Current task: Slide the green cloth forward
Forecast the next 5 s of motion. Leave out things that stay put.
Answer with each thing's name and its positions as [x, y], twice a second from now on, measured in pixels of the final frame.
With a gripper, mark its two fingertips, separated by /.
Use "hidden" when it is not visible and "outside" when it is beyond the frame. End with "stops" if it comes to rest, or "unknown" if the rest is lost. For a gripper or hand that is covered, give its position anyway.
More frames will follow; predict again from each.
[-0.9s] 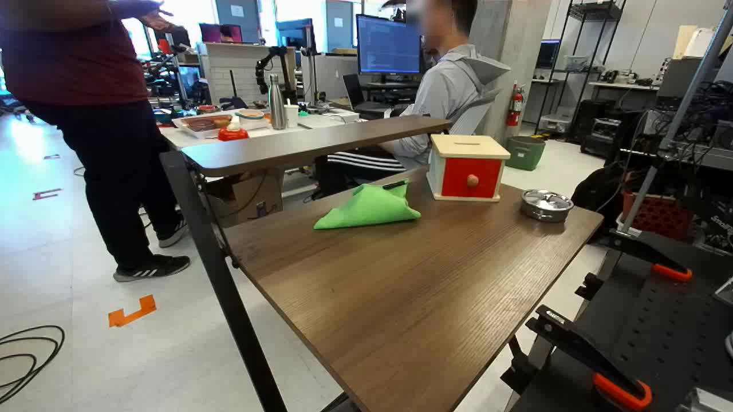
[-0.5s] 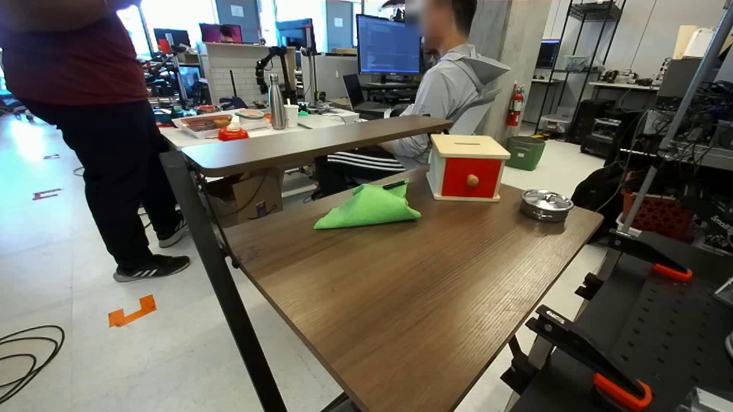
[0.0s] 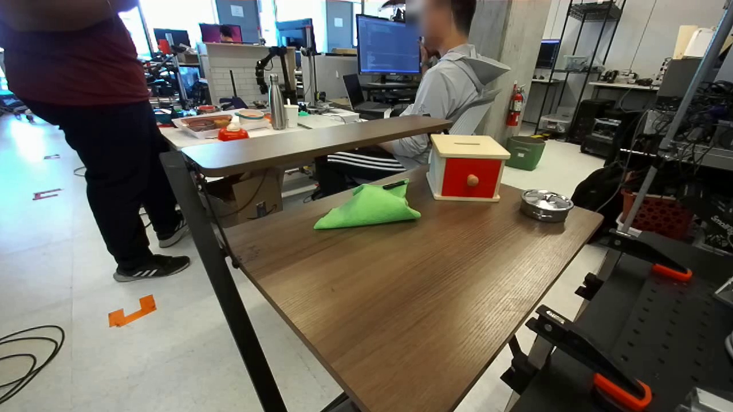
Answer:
gripper: outside outside [479, 53]/[423, 37] [435, 90]/[384, 80] [439, 94]/[389, 86] [446, 132]/[399, 134] [426, 161]/[383, 167] [405, 171]/[365, 181] [394, 177]/[356, 187] [392, 191]/[357, 204] [396, 208]/[362, 222]

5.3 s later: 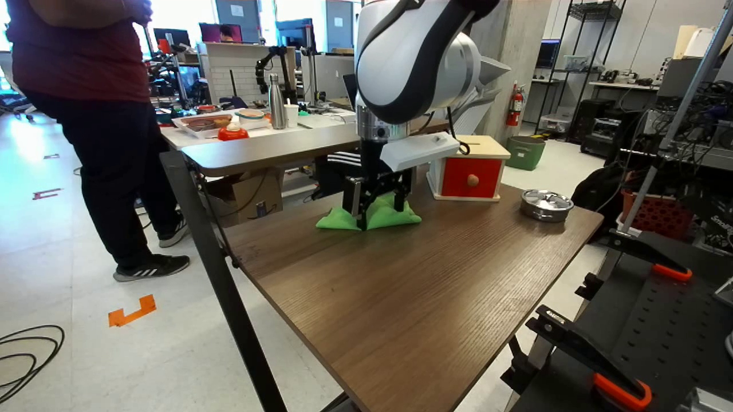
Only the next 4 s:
green cloth: [371, 212] [372, 222] [373, 232] [374, 243] [386, 261] [398, 279] [408, 295] stops
gripper: [397, 214]/[364, 229] [398, 219]/[365, 236] [401, 243]/[367, 263] [407, 257]/[373, 282] [422, 276]/[391, 308] [438, 292]/[410, 332] [449, 302]/[424, 347] [445, 295]/[420, 339] [426, 246]/[394, 284]

